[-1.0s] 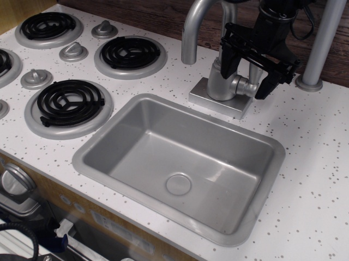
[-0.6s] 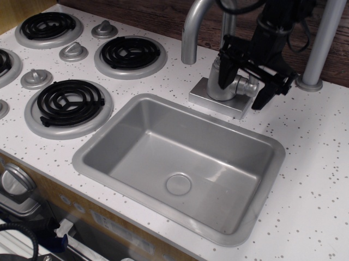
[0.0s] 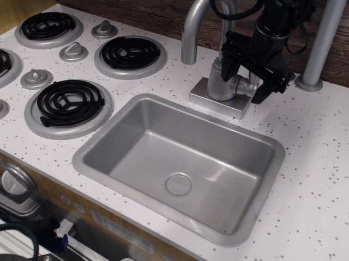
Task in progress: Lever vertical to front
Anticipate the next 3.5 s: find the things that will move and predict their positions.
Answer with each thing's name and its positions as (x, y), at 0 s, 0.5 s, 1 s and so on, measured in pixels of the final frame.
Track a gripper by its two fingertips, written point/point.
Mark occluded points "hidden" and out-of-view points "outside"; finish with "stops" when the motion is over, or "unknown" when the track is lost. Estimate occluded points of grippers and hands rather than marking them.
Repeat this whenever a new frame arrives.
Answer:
silver faucet lever: (255, 72) (255, 72) (255, 72) (252, 77) (249, 83) (245, 94) (243, 105) (243, 105)
black robot gripper: (225, 80)/(255, 103) (230, 71)/(257, 95) (240, 58)/(267, 80) (239, 70)/(261, 87) (237, 83)/(254, 94) (232, 99)/(249, 107) (228, 115)/(245, 123) (221, 113)/(254, 129)

